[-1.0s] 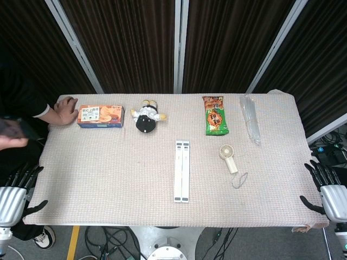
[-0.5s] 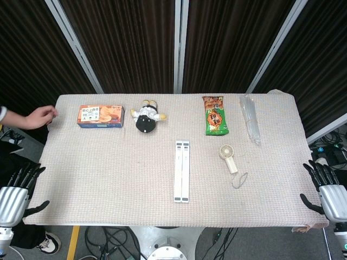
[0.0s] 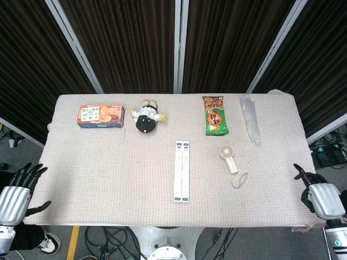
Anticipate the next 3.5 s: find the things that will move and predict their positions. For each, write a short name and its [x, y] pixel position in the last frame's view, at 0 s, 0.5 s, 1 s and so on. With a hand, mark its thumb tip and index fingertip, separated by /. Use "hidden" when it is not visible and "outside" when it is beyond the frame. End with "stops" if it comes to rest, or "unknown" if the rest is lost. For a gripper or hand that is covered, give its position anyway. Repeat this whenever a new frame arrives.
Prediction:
left robot hand: [50, 202]/[47, 167] [47, 201]/[43, 167] [45, 199]/[42, 165] [44, 198]/[40, 164] [44, 198]/[40, 164] [44, 197]/[40, 164] [47, 198]/[43, 164] [50, 198]/[47, 164]
right robot hand: [303, 199]/[294, 164] [268, 200]/[253, 173] [250, 189]/[236, 164] [243, 184]/[231, 159] [243, 184]/[230, 158] [243, 184]/[231, 158] [259, 175]/[248, 148] [297, 178]/[288, 154]

